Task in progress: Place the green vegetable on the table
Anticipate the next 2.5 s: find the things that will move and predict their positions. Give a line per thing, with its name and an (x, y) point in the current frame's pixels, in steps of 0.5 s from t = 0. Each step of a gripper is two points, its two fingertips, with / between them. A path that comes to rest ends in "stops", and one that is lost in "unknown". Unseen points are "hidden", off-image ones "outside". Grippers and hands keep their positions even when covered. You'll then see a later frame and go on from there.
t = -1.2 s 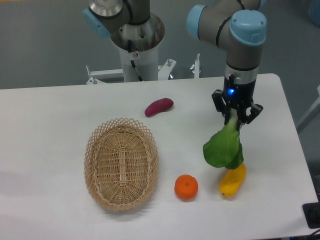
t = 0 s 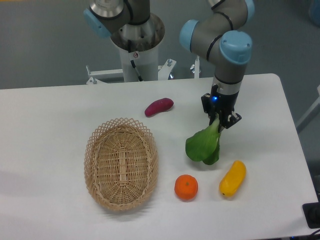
green leafy bok choy: (205, 143) (196, 144) stops
gripper: (221, 129)/(213, 122) (211, 131)/(203, 123) (221, 134)/(203, 117) (243, 127)/(220, 113) (276, 93)/(250, 81) (287, 65)/(266, 51)

